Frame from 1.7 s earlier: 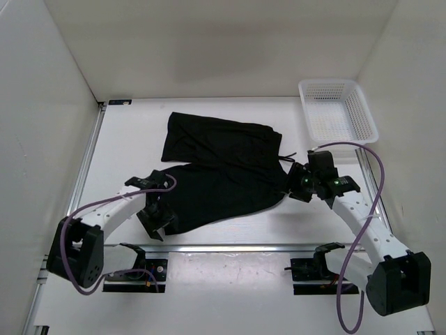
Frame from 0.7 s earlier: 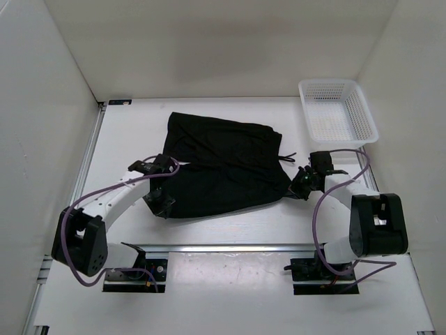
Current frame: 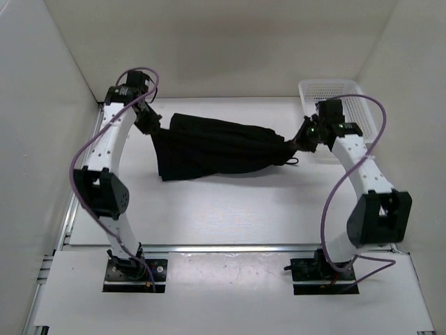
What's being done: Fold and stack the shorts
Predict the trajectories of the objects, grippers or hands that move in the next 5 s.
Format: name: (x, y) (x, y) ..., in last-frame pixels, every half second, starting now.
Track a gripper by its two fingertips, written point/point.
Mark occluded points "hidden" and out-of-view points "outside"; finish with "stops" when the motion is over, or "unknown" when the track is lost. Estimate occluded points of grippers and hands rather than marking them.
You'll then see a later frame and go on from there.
black shorts: (216, 147) (219, 142) (220, 141) (220, 141) (219, 141) (219, 165) (220, 186) (220, 193) (220, 193) (229, 192) (237, 192)
robot's left gripper: (156, 132)/(156, 132) (168, 108)/(168, 108) (153, 119)/(167, 107) (154, 151)/(170, 141) (169, 146)/(169, 146) (156, 170)/(156, 170) (155, 190)/(157, 188) (147, 173)/(152, 169) (146, 176)/(152, 173) (147, 178)/(152, 174) (149, 180)/(154, 177)
robot's right gripper: (289, 145)/(289, 145) (280, 118)/(281, 118) (272, 125)/(287, 134) (267, 139)/(282, 151) (270, 147)/(272, 149) (277, 169)/(277, 169) (285, 196)/(301, 204) (287, 196)/(303, 208) (285, 198)/(292, 203) (297, 193)/(297, 193) (308, 183)/(308, 183)

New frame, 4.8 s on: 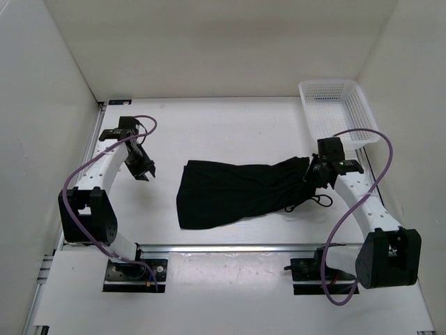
black shorts: (240, 192) (232, 192) (223, 193) (207, 196) (200, 198) (197, 199) stops
robot's left gripper: (149, 179)/(154, 176) (154, 181)/(155, 180) (161, 192)/(161, 192) (165, 196)/(165, 196) (165, 196)/(165, 196) (153, 180)/(155, 178) (155, 176)/(173, 169) (179, 185)/(193, 182) (176, 176)/(176, 176) (173, 180)/(173, 180) (175, 181)/(175, 181)
robot's right gripper: (306, 182)/(306, 182) (305, 179)/(305, 179) (254, 159)/(254, 159) (221, 164)/(221, 164) (204, 169)/(204, 169) (172, 184)/(191, 173) (222, 182)/(238, 179) (228, 190)/(247, 187) (220, 191)/(242, 189) (216, 199)/(232, 200) (234, 198)/(234, 198)

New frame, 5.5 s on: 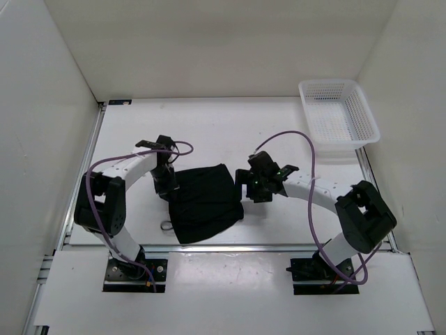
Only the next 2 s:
black shorts: (205, 202) (204, 202) (206, 201) (214, 188) (217, 182)
robot's left gripper: (173, 203)/(175, 202) (160, 185)/(181, 178) (175, 209)/(177, 209) (187, 184)/(188, 184) (166, 151)/(188, 143)
robot's right gripper: (233, 199)/(253, 201) (235, 185)/(256, 186) (252, 178)/(277, 179) (265, 173)/(290, 176) (285, 168)/(311, 174)

